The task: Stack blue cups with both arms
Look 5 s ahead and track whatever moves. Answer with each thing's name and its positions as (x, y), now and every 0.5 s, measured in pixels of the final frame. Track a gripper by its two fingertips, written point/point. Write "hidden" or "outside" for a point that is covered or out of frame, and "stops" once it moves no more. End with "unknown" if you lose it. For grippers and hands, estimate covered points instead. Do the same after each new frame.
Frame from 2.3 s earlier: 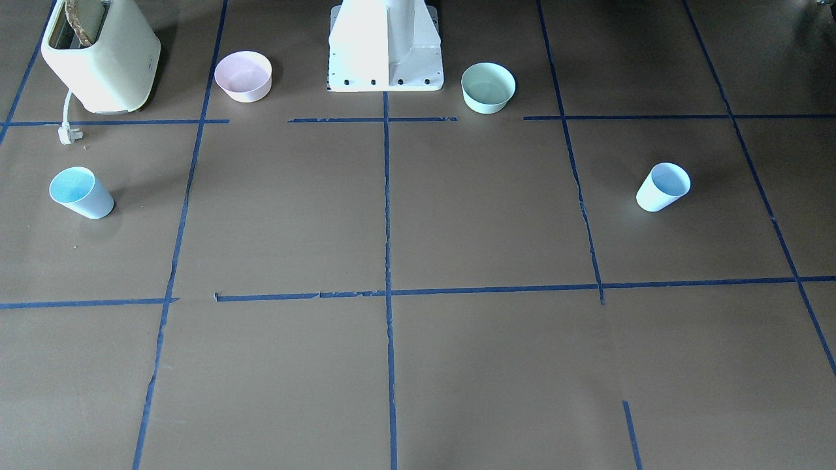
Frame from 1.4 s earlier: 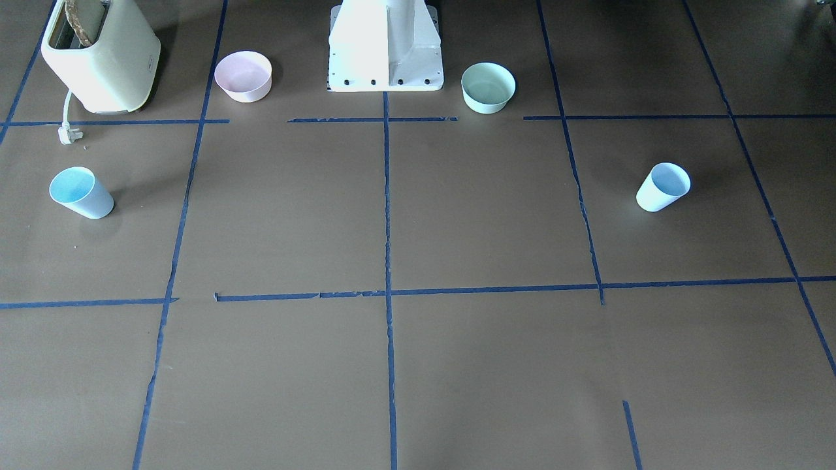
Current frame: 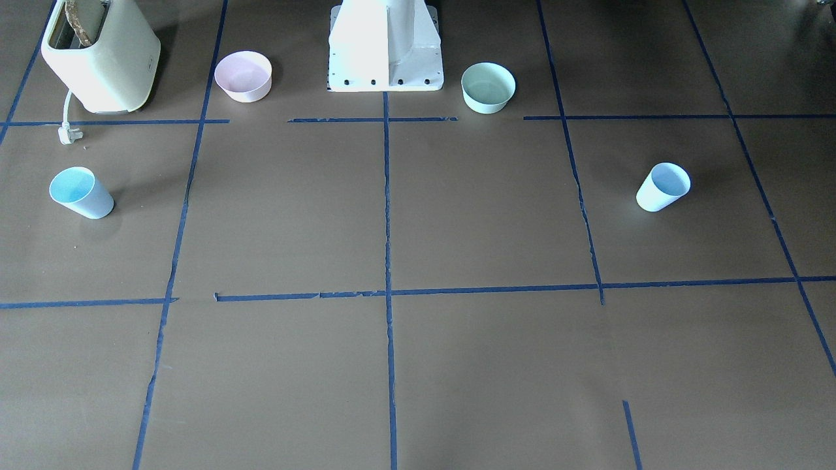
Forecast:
light blue cup: (664, 187) (664, 187) (664, 187) (664, 187) (662, 187) (606, 192) (550, 198) (494, 203) (458, 207) (423, 212) (388, 216)
robot's left gripper: outside outside (828, 181)/(782, 173) (750, 183)/(709, 179) (715, 181)/(675, 177) (692, 183)/(661, 180) (657, 196)/(656, 196) (522, 204)/(520, 204) (412, 213)/(410, 213) (402, 214)/(400, 214) (414, 209)/(384, 208)

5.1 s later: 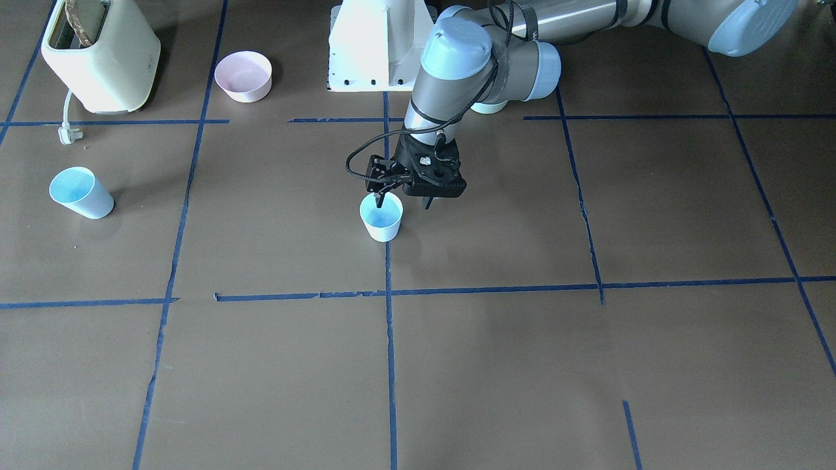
light blue cup: (81, 193) (81, 193) (81, 193) (81, 193) (94, 193) (136, 194) (209, 191) (302, 184) (371, 185) (387, 198) (383, 200)
robot's left gripper: (420, 207)/(384, 205) (455, 212)/(406, 212) (458, 214)/(409, 213) (459, 213)/(410, 212) (472, 203)/(422, 201) (498, 210)/(449, 209) (532, 212)/(483, 211) (543, 215)/(494, 214) stops
robot's right gripper: outside (31, 192)/outside (59, 185)/(16, 192) (77, 188)/(35, 195) (76, 194)/(59, 196) (112, 198)/(110, 198) (212, 199)/(211, 199) (309, 185)/(307, 185) (360, 194)/(358, 194) (370, 201)/(368, 201) (364, 203)/(363, 203)

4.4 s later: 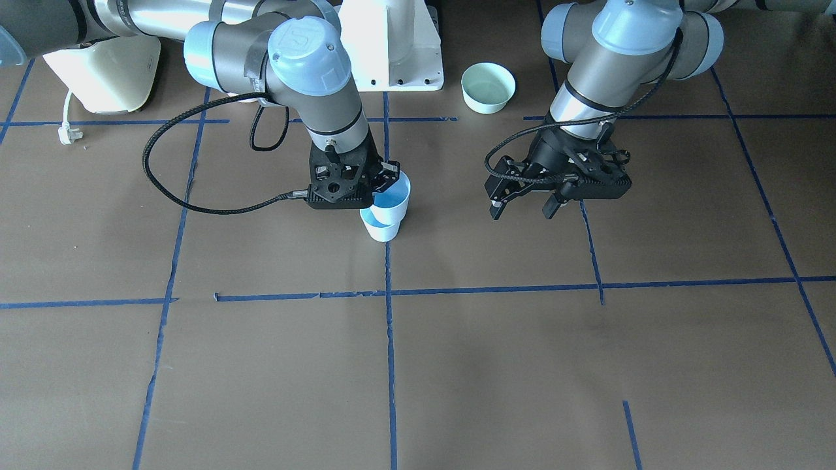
light blue cup: (388, 197) (384, 200) (380, 202) (381, 209) stops
robot's left gripper: (543, 215)/(495, 215) (542, 216)/(494, 216) (542, 216)/(494, 216) (542, 215)/(494, 215) (602, 218)/(553, 214) (778, 231)/(724, 218) outside outside outside outside outside
robot's right gripper: (370, 201)/(368, 201) (366, 202)/(364, 202) (361, 205)/(359, 205) (375, 194)/(342, 194) (295, 196)/(243, 195) (95, 222)/(36, 226) outside outside outside stops

